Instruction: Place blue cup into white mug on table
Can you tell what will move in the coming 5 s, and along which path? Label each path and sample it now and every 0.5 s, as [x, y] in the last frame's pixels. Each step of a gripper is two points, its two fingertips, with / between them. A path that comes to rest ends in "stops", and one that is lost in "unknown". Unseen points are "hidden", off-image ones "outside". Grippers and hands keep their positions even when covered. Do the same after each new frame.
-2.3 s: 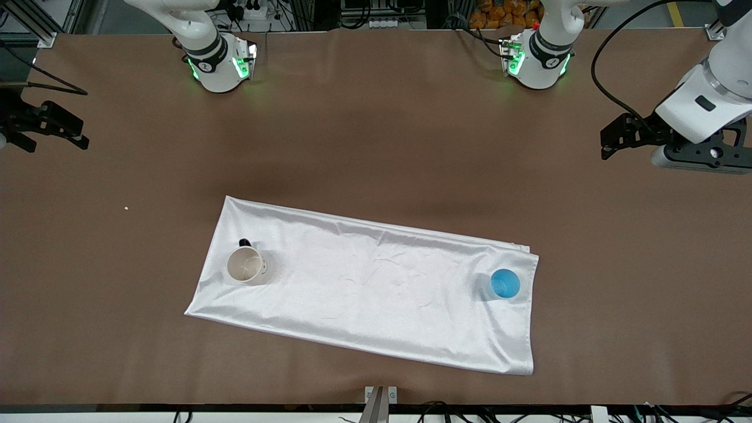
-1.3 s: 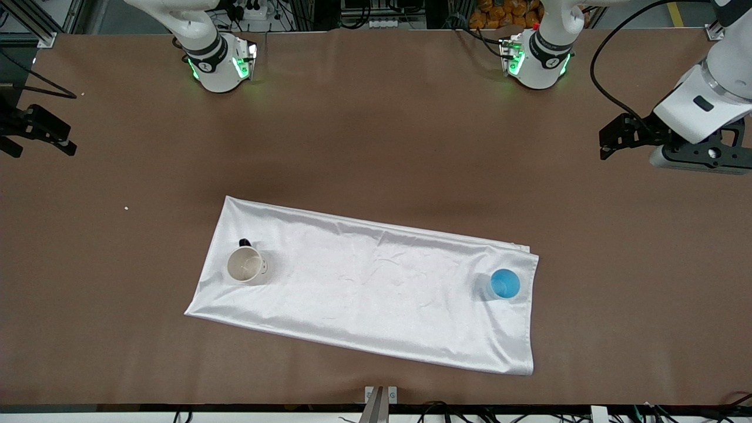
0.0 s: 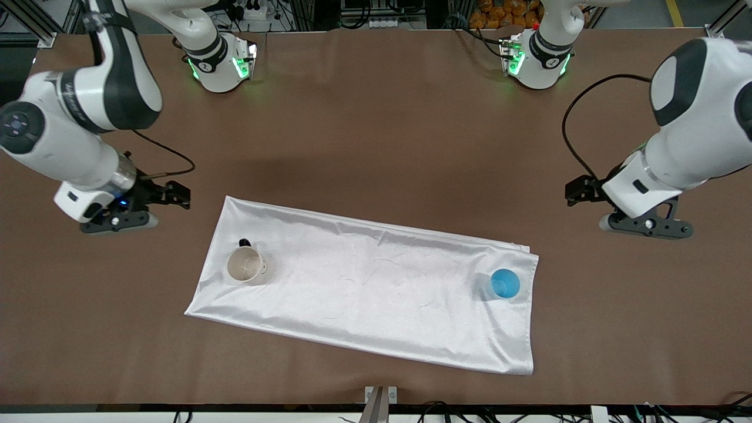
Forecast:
white mug: [247, 264] [247, 264] [247, 264] [247, 264] [247, 266] [250, 270] [264, 267] [313, 235] [359, 195] [376, 174] [382, 168]
blue cup: [504, 284] [504, 284] [504, 284] [504, 284] [504, 284] [504, 284] [504, 284] [504, 284] hidden hidden [531, 194]
robot's left gripper: [570, 203]/[614, 209] [533, 234]/[574, 242] [504, 253]/[542, 262] [489, 265]/[525, 275] [480, 271]/[515, 281] [474, 273]/[507, 283] [475, 276]/[503, 286] [488, 282]/[492, 283] [494, 291]/[496, 292] [516, 261]/[517, 262] [527, 199]/[529, 199]
robot's right gripper: [149, 212]/[187, 206] [195, 244]/[229, 237] [214, 248]/[246, 240] [220, 251]/[251, 242] [228, 258]/[258, 249] [245, 256]/[254, 254] [263, 249]/[266, 248] [314, 215]/[318, 215] [362, 176]/[365, 176] [378, 155]/[381, 156] [385, 153]/[388, 153]

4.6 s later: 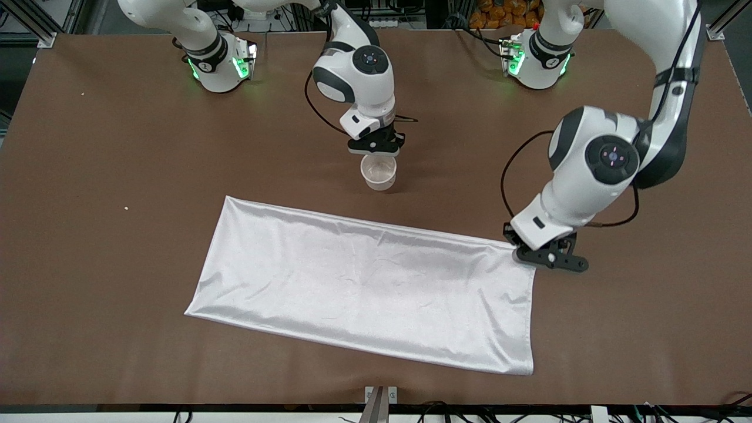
blue cup: hidden [531, 194] [521, 184] [514, 180] [504, 177] [483, 169] [445, 154] [415, 141] [397, 146] [388, 153] [385, 160]
robot's left gripper: [519, 250]/[521, 250] [521, 189]/[523, 189] [510, 178]/[512, 178] [505, 176]/[507, 176] [493, 171]/[495, 171] [472, 163]/[474, 163] [431, 150]/[432, 151] [397, 139]/[399, 140] [381, 145]/[383, 145] [375, 153]/[376, 153] [369, 156]/[375, 157]
robot's right gripper: [380, 155]/[384, 155] [386, 152]/[389, 152] [382, 150]/[399, 154] [378, 147]/[407, 154] [372, 151]/[401, 159] [318, 202]/[350, 210] [226, 248]/[260, 252] [204, 247]/[237, 249] [184, 231]/[219, 233] [173, 200]/[211, 202] [131, 194]/[174, 195]

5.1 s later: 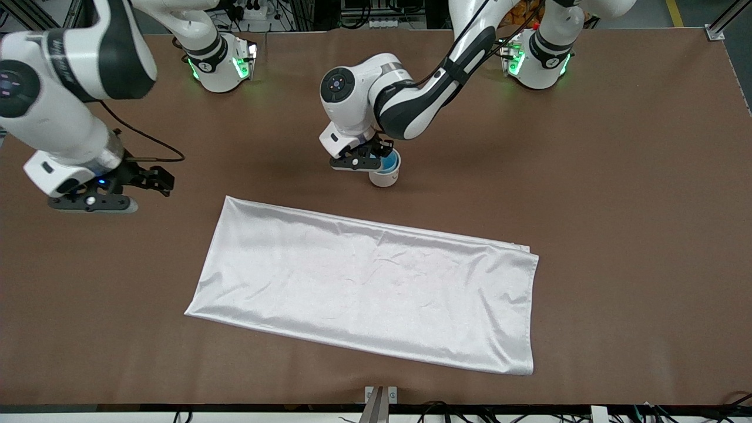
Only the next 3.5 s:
robot's left gripper: [367, 157]/[377, 157] [353, 159]/[385, 160] [379, 177]/[417, 174] [431, 173]/[474, 168] [493, 157]/[538, 153] [553, 166]/[599, 163] [590, 176]/[634, 169] [597, 184]/[641, 176]
robot's right gripper: [123, 192]/[166, 192] [86, 165]/[133, 164] [83, 167]/[129, 166] [71, 174]/[118, 174] [64, 176]/[112, 177] stops

